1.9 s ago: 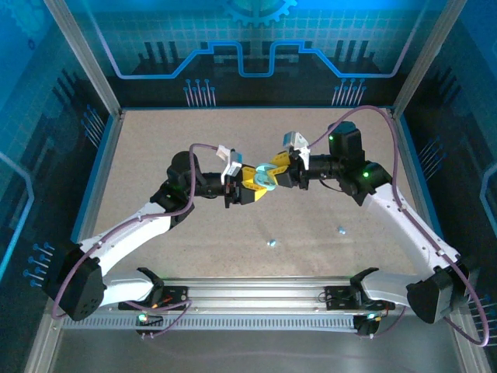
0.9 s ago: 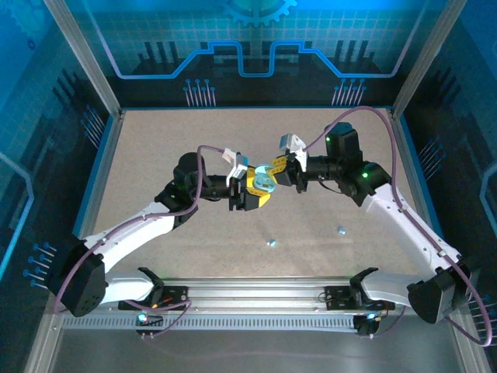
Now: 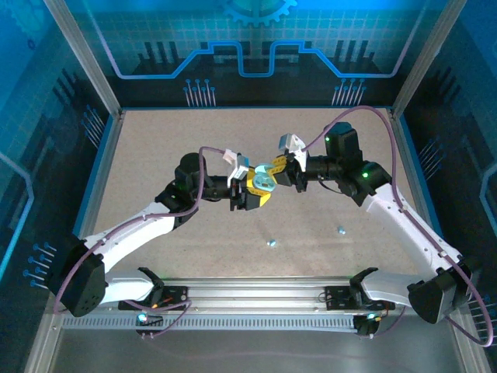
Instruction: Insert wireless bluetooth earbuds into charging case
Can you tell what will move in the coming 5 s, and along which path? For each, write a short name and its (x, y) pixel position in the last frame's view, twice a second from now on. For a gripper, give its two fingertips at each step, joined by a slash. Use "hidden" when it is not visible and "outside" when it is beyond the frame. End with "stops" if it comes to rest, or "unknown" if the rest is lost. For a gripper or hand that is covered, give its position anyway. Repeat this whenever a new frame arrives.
teal earbud charging case: (263, 177) (263, 177) (263, 172) (254, 166) (252, 165) (252, 165) (252, 165) (252, 165) (252, 165) (252, 165) (248, 162)
teal wireless earbud: (342, 231) (342, 231) (342, 231) (342, 231) (342, 231) (342, 231) (340, 231) (339, 232) (338, 232) (337, 232) (304, 218)
robot's left gripper: (269, 178)/(271, 193) (269, 179)/(271, 190) (268, 175)/(271, 185) (258, 168)/(263, 177) (256, 165)/(261, 174) (256, 165)/(261, 174) (256, 165)/(261, 174) (256, 165)/(261, 174) (256, 165)/(261, 174) (256, 165)/(261, 174) (252, 163)/(258, 171)
robot's right gripper: (267, 167)/(268, 164) (267, 168)/(268, 164) (268, 163)/(273, 152) (327, 150)/(338, 155) (340, 209)/(348, 215) (337, 216)/(346, 222) (336, 220)/(344, 225) (334, 222)/(341, 227) (335, 223)/(341, 228) (335, 225)/(338, 227) (302, 212)/(306, 212)

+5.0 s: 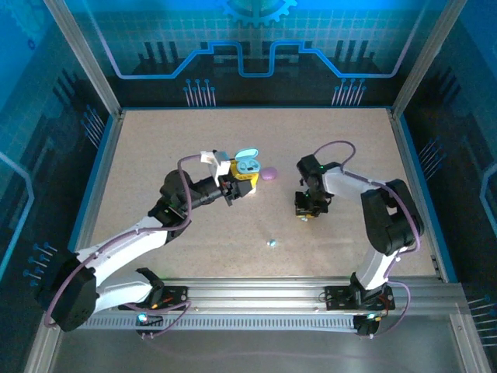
teal earbud charging case: (248, 162) (247, 162) (247, 162) (247, 162) (232, 158) (233, 161) (238, 165) (240, 166) (241, 166) (249, 169) (253, 169)
teal wireless earbud: (304, 218) (302, 218) (302, 218) (302, 218) (282, 178) (267, 167) (262, 164) (260, 162) (258, 162) (253, 168) (255, 169)
robot's left gripper: (251, 163)/(257, 171) (250, 162)/(256, 171) (250, 162)/(256, 171) (250, 162)/(256, 171) (234, 158)/(241, 166) (235, 161)/(241, 169) (242, 165)/(248, 174) (242, 165)/(248, 173) (242, 165)/(249, 173) (252, 169)/(259, 177) (257, 167)/(264, 175)
robot's right gripper: (301, 212)/(305, 212) (297, 211)/(304, 211) (297, 213)/(303, 213) (298, 213)/(302, 213) (278, 168)/(280, 169) (263, 157)/(263, 159) (260, 154)/(260, 157) (257, 152)/(258, 155) (257, 151)/(257, 155) (251, 158)/(252, 161) (253, 158)/(254, 160)

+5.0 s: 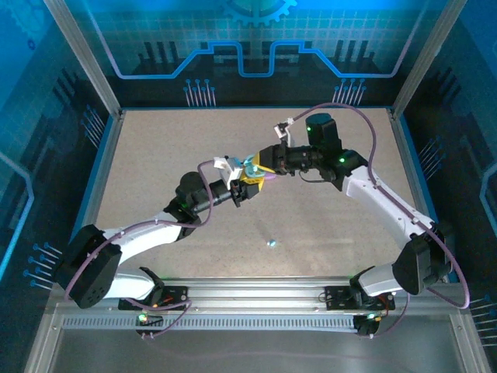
teal earbud charging case: (253, 169) (254, 168) (254, 168) (254, 167) (253, 166) (242, 161) (232, 159) stops
teal wireless earbud: (255, 169) (252, 170) (252, 173) (253, 172) (252, 171) (241, 165) (230, 164) stops
teal wireless earbud: (272, 243) (272, 243) (272, 243) (272, 243) (272, 243) (272, 243) (272, 243) (271, 243) (268, 244) (261, 243) (258, 243)
robot's left gripper: (257, 167)/(264, 175) (259, 166)/(265, 174) (259, 166)/(265, 174) (259, 166)/(265, 174) (258, 164)/(265, 172) (243, 159)/(251, 167) (234, 158)/(242, 166) stops
robot's right gripper: (253, 158)/(254, 159) (249, 160)/(251, 161) (249, 162)/(253, 163) (248, 160)/(255, 162) (251, 159)/(258, 160) (297, 172)/(306, 174) (273, 230)/(281, 234) (266, 236)/(274, 240) (265, 237)/(272, 240) (254, 233)/(261, 236) (251, 234)/(259, 237)

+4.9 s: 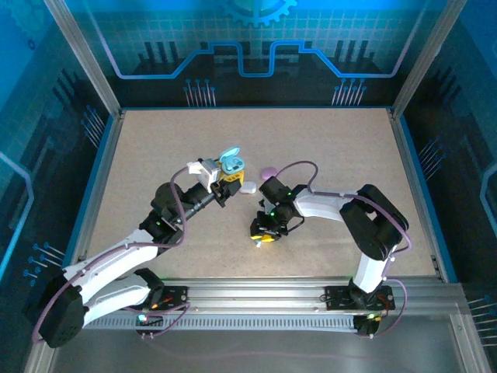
teal earbud charging case: (233, 161) (233, 161) (233, 161) (226, 160) (209, 159) (197, 161) (194, 162) (204, 163) (210, 164) (214, 165) (218, 166)
teal wireless earbud: (230, 166) (230, 166) (230, 166) (224, 165) (207, 164) (196, 166) (192, 168) (202, 168) (209, 169) (213, 170) (216, 171)
teal wireless earbud: (259, 243) (258, 243) (252, 246) (248, 248) (248, 249) (249, 250) (252, 248) (268, 238) (276, 232) (275, 229) (275, 227)
robot's left gripper: (233, 160)/(242, 168) (233, 160)/(242, 168) (233, 160)/(242, 168) (229, 159)/(238, 167) (197, 158)/(208, 164) (188, 162)/(200, 167) (192, 162)/(204, 167) (206, 163)/(216, 169) (209, 163)/(220, 169) stops
robot's right gripper: (252, 234)/(259, 237) (251, 236)/(260, 239) (244, 238)/(252, 239) (241, 239)/(249, 239) (238, 243)/(246, 241) (239, 248)/(246, 245) (243, 246)/(248, 244) (269, 230)/(274, 229) stops

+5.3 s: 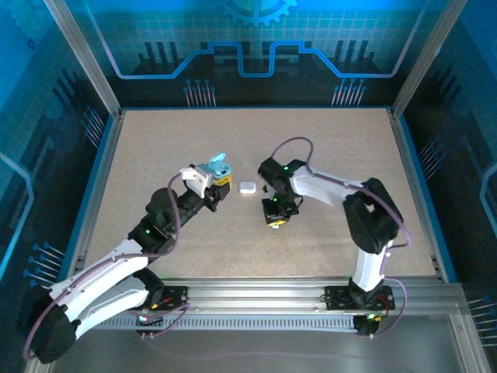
teal earbud charging case: (220, 166) (245, 172) (259, 173) stops
teal wireless earbud: (218, 172) (243, 177) (255, 177) (257, 176) (257, 176) (257, 176) (257, 176) (257, 176) (257, 176) (258, 177) hidden
teal wireless earbud: (275, 225) (277, 190) (273, 176) (270, 174) (268, 175) (268, 176) (267, 176) (266, 176) (266, 176) (266, 177) hidden
robot's left gripper: (219, 166)/(228, 173) (250, 175)/(256, 184) (264, 171)/(268, 181) stops
robot's right gripper: (270, 220)/(274, 220) (280, 169)/(283, 170) (269, 165)/(271, 166) (268, 163)/(270, 164) (265, 164)/(267, 165) (264, 164)/(266, 165) (264, 165)/(268, 167) (265, 164)/(272, 166) (272, 149)/(280, 152) (263, 151)/(271, 155) (263, 165)/(270, 169)

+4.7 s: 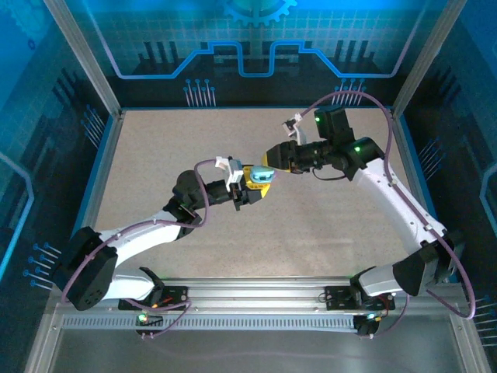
teal earbud charging case: (262, 175) (262, 175) (261, 174) (261, 174) (260, 174) (270, 175) (273, 187) (269, 200) stops
robot's left gripper: (266, 171)/(270, 181) (267, 171)/(270, 181) (266, 170)/(270, 180) (266, 169)/(270, 180) (266, 170)/(270, 180) (263, 166)/(271, 183) (249, 167)/(262, 184) (227, 160)/(248, 175) (221, 160)/(244, 173) (177, 162)/(206, 166) (156, 183)/(184, 183)
robot's right gripper: (262, 158)/(269, 161) (262, 169)/(267, 173) (262, 168)/(265, 172) (262, 167)/(265, 172) (262, 169)/(265, 172) (270, 169)/(272, 172) (278, 185)/(281, 188) (271, 195)/(275, 199) (273, 195)/(281, 200) (302, 157)/(326, 159) (326, 178)/(351, 178)

